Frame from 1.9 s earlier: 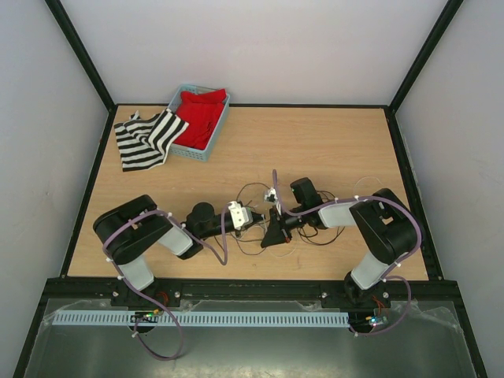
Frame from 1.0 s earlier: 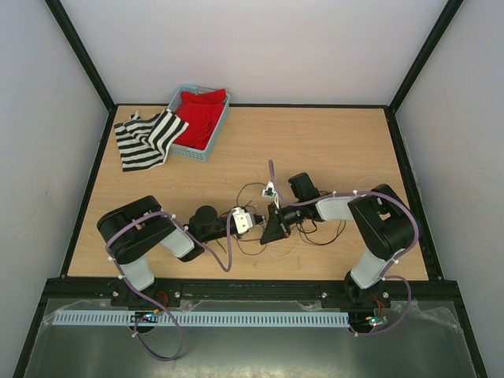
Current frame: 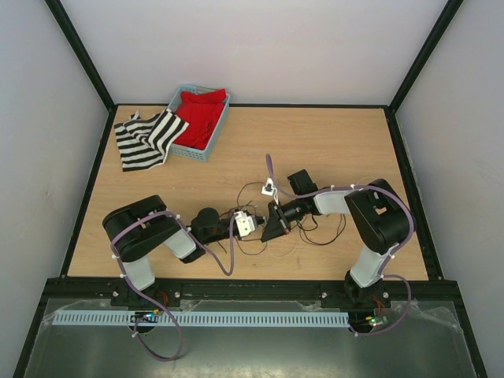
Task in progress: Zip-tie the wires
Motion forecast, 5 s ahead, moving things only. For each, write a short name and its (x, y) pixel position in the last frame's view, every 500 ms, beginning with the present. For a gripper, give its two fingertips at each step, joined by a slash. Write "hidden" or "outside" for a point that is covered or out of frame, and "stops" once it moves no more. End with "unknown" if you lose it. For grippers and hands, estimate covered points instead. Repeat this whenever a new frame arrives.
robot's right gripper: (261, 239)/(261, 239) (262, 238)/(262, 238) (262, 239)/(262, 239) (263, 239)/(263, 239) (264, 237)/(265, 235) (265, 233)/(267, 229) (268, 229)/(273, 221) (266, 222)/(272, 213) (263, 219)/(268, 212) (262, 220)/(265, 216) (262, 221)/(264, 218)

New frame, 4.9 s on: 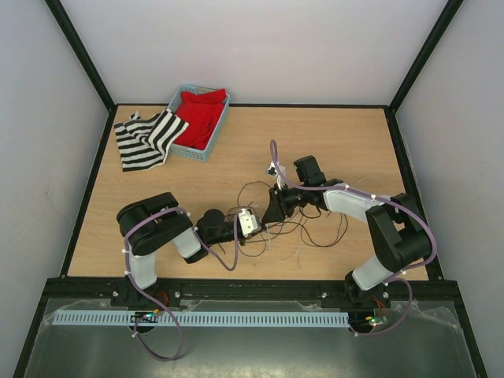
robot's right gripper: (262, 221)/(264, 218) (262, 222)/(264, 220) (263, 222)/(263, 222) (260, 211)/(260, 211) (261, 210)/(267, 204) (265, 225)/(271, 220) (262, 224)/(266, 221) (262, 224)/(265, 222) (263, 224)/(264, 223) (262, 222)/(262, 222) (261, 217)/(261, 217)

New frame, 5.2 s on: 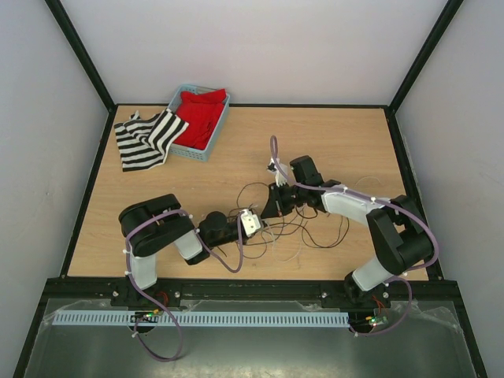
white zip tie: (270, 234) (270, 235) (270, 235) (270, 235) (271, 235) (271, 235) (270, 235) (270, 235) (271, 232) (270, 223) (271, 221)
robot's left gripper: (269, 224)/(269, 225) (270, 227)/(270, 227) (270, 227)/(270, 227) (270, 227)/(270, 227) (269, 227)/(270, 227) (269, 223)/(269, 223) (270, 226)/(270, 226) (270, 226)/(270, 226) (269, 226)/(269, 226) (270, 221)/(270, 222) (260, 210)/(265, 220)
robot's right gripper: (262, 216)/(262, 216) (260, 206)/(260, 206) (261, 204)/(268, 200) (263, 219)/(268, 216) (264, 222)/(264, 222) (261, 206)/(261, 206) (261, 197)/(266, 194) (263, 219)/(269, 216) (263, 221)/(263, 221) (262, 205)/(262, 205) (263, 205)/(263, 205)

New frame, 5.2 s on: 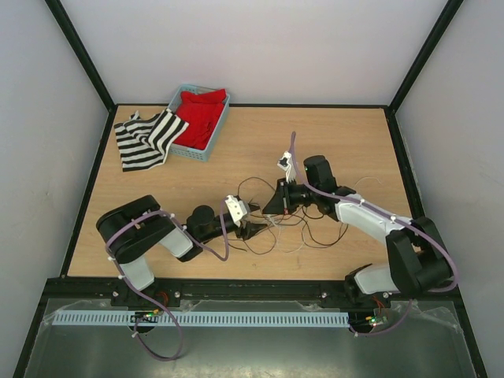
white zip tie: (272, 220) (271, 218) (270, 217) (271, 217) (269, 213) (269, 210) (271, 210) (273, 210) (278, 207) stops
robot's left gripper: (260, 208)/(267, 224) (262, 204)/(267, 214) (266, 204)/(269, 212) (271, 207)/(272, 208) (271, 206)/(271, 206) (272, 208)/(272, 208) (271, 221)/(271, 221) (270, 209)/(272, 213) (266, 203)/(271, 210) (271, 196)/(275, 201) (278, 195)/(282, 199)
robot's right gripper: (263, 211)/(263, 211) (262, 207)/(262, 207) (262, 206)/(262, 206) (262, 201)/(262, 201) (263, 193)/(263, 193) (264, 190)/(264, 190) (264, 190)/(264, 190) (265, 192)/(265, 192) (275, 188)/(275, 188) stops

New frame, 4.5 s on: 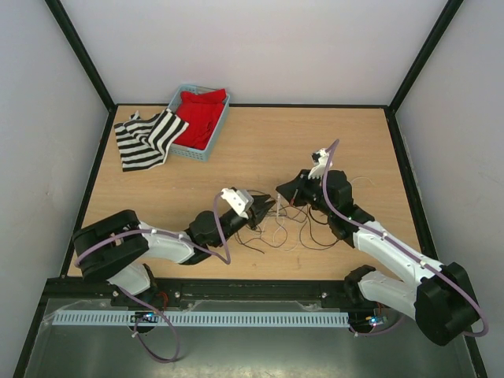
bundle of thin wires: (286, 220) (287, 220) (288, 219) (288, 218) (288, 217) (285, 215) (285, 215) (287, 215) (287, 214) (282, 211) (261, 203)
white zip tie: (279, 206) (281, 205) (282, 203) (281, 201) (279, 199) (277, 197) (273, 195) (273, 189) (272, 184) (268, 174) (251, 150)
robot's left gripper: (271, 196)/(275, 200) (278, 195)/(282, 199) (280, 193)/(285, 198) (276, 191)/(284, 198) (280, 186)/(286, 192) (281, 188)/(282, 189) (277, 191)/(278, 192) (272, 196)/(273, 197) (266, 200)/(267, 200) (257, 193)/(258, 194) (241, 177)/(242, 177)
robot's right gripper: (277, 188)/(277, 188) (277, 188)/(277, 188) (279, 187)/(279, 187) (279, 187)/(279, 187) (280, 186)/(280, 186) (281, 186)/(281, 186) (278, 182)/(278, 182) (279, 172)/(279, 172) (281, 152)/(281, 152) (282, 147)/(295, 143) (288, 187)/(303, 174)

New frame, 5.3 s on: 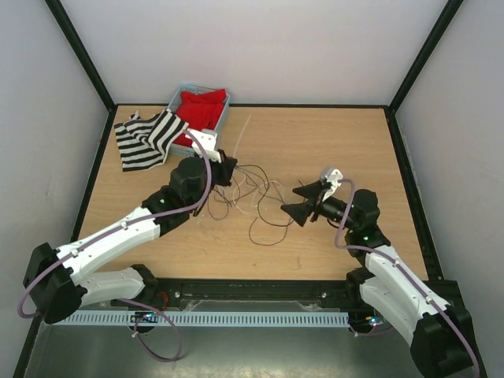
bundle of thin wires: (249, 197) (236, 191) (232, 190) (232, 190) (234, 191) (232, 191) (232, 191) (239, 193) (244, 190) (248, 188) (249, 188)
white zip tie: (241, 137) (237, 126) (232, 122) (235, 123) (237, 124) (239, 126) (224, 121) (221, 121) (219, 120) stops
robot's left gripper: (234, 158)/(235, 159) (230, 150)/(231, 150) (224, 147)/(225, 147) (226, 148)/(227, 149) (228, 150)/(229, 151) (230, 152)/(231, 152) (216, 147)/(218, 148) (214, 147)/(216, 147) (213, 146)/(215, 147) stops
robot's right gripper: (281, 206)/(292, 190) (248, 215)/(255, 196) (239, 196)/(247, 180) (236, 202)/(242, 185) (234, 188)/(242, 168) (230, 179)/(232, 174) (246, 186)/(246, 186) (268, 188)/(268, 188) (281, 189)/(281, 189) (295, 187)/(295, 187) (303, 187)/(303, 187)

